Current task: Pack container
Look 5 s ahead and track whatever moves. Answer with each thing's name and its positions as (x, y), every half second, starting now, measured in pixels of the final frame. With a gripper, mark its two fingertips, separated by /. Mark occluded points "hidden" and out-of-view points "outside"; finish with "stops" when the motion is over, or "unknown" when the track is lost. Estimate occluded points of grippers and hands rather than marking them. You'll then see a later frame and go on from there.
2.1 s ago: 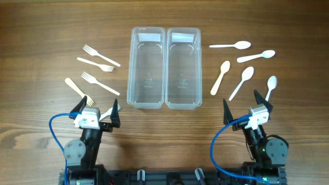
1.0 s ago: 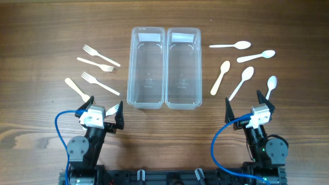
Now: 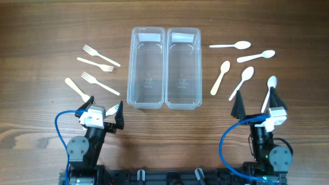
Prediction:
white plastic spoon: (242, 82) (242, 82) (242, 82) (242, 82) (242, 82) (244, 82) (252, 53) (191, 53) (191, 65) (191, 73) (191, 73)
robot's right gripper: (240, 91)/(270, 87) (250, 19)/(281, 20) (248, 51)/(269, 66) (240, 73)/(247, 78) (240, 75)/(248, 81) (243, 81)/(244, 81) (251, 51)/(251, 51) (188, 52)/(191, 52) (206, 43)/(218, 47) (215, 67)/(224, 71) (219, 74)/(228, 78)

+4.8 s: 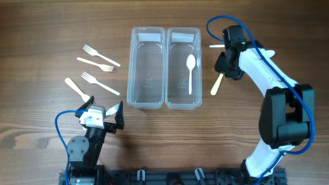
pale yellow plastic spoon: (221, 78) (221, 78) (220, 78) (212, 69) (191, 57) (177, 78) stops
white plastic spoon: hidden hidden hidden hidden hidden (269, 93) (269, 93) (269, 93) (269, 93) (269, 88) (221, 64)
robot's right gripper: (221, 69)/(231, 74) (219, 73)/(227, 77) (220, 75)/(223, 77) (228, 50)/(230, 51) (190, 51)/(191, 51) (183, 44)/(196, 44) (281, 63)/(293, 68) (273, 90)/(280, 93) (267, 93)/(272, 95) (270, 90)/(270, 90) (222, 34)/(222, 34)

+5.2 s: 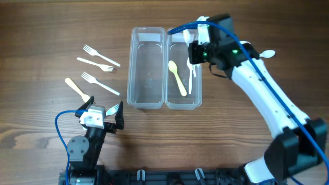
white plastic spoon: (190, 51) (184, 76) stops
thick-handled white plastic spoon: (257, 56) hidden (257, 56) (254, 50) (254, 48) (254, 51) (253, 62) stops
robot's right gripper: (189, 49)/(190, 49) (216, 24)/(231, 29) (250, 34)/(257, 49) (253, 34)/(256, 49) (260, 16)/(263, 34) (255, 29)/(255, 48) (255, 32)/(256, 55) (260, 22)/(264, 45) (257, 49)/(254, 72) (265, 20)/(259, 45) (264, 28)/(259, 51)

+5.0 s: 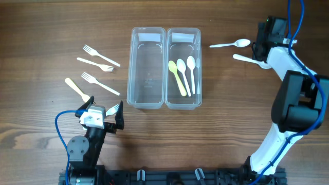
thick-handled white plastic spoon: (253, 61) (249, 68) (241, 75) (237, 76) (237, 76) (234, 76) (214, 73) (194, 70) (182, 68) stops
robot's right gripper: (265, 27)/(260, 50) (259, 43)/(253, 65) (242, 54)/(245, 76) (245, 56)/(267, 66) (233, 72)/(251, 71) (236, 78)/(238, 77) (236, 49)/(237, 49) (179, 54)/(180, 53) (169, 28)/(183, 23) outside (229, 2)/(235, 22)

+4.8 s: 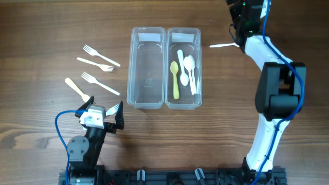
white plastic spoon: (231, 44) (231, 44) (231, 44) (232, 45) (235, 52) (235, 52) (235, 52) (235, 52) (237, 53) (240, 56) (241, 57)
robot's right gripper: outside/(240, 14) (224, 7)/(230, 26) (224, 9)/(229, 28) (226, 18)/(228, 40) (224, 30)/(233, 51) (224, 22)/(236, 41) (215, 33)/(228, 52) (217, 30)/(229, 48) (213, 42)/(225, 60) (221, 47)/(237, 62) (232, 24)/(255, 32)

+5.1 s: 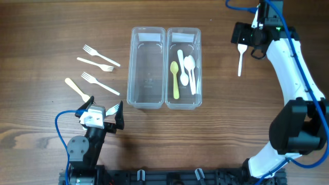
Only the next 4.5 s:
white plastic spoon: (241, 57) (241, 57) (238, 55) (228, 46) (185, 35) (184, 64) stops
robot's left gripper: (94, 97)/(121, 102) (94, 97)/(121, 102) (94, 97)/(121, 102) (94, 97)/(121, 102) (94, 97)/(121, 102) (94, 97)/(121, 102) (94, 97)/(121, 102) (60, 90)/(95, 89) (42, 65)/(77, 62) (100, 99)/(117, 107)
robot's right gripper: (236, 34)/(261, 38) (237, 50)/(258, 51) (234, 52)/(243, 52) (237, 34)/(238, 34) (185, 36)/(185, 35) (183, 25)/(204, 20) (284, 2)/(314, 11) stops

